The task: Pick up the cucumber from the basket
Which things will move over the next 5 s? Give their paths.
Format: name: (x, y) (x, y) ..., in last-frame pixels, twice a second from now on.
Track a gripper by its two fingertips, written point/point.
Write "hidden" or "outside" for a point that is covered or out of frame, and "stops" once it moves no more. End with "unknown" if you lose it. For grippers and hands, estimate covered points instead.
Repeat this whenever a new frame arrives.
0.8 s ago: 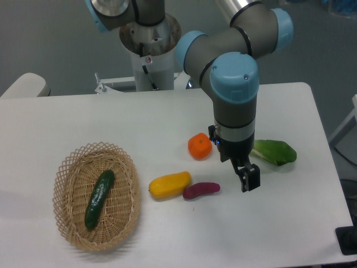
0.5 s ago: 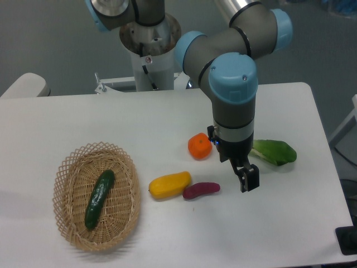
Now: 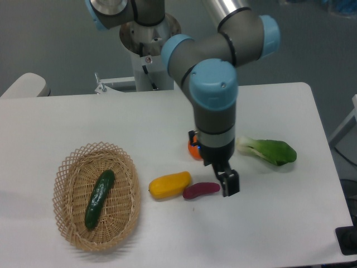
dark green cucumber: (99, 199) (99, 199) (99, 199) (99, 199) (99, 199) (99, 199) (98, 199) (95, 199) (98, 201) (125, 199) (163, 192)
gripper: (229, 194)/(211, 166) (175, 199)/(151, 177) (130, 192)/(104, 176) (117, 196)/(88, 186) (115, 195)/(87, 184) (109, 197)/(82, 186) (107, 198)/(86, 189) (101, 198)/(92, 193) (98, 202)/(90, 198) (128, 198)/(121, 192) (200, 189)/(192, 182)

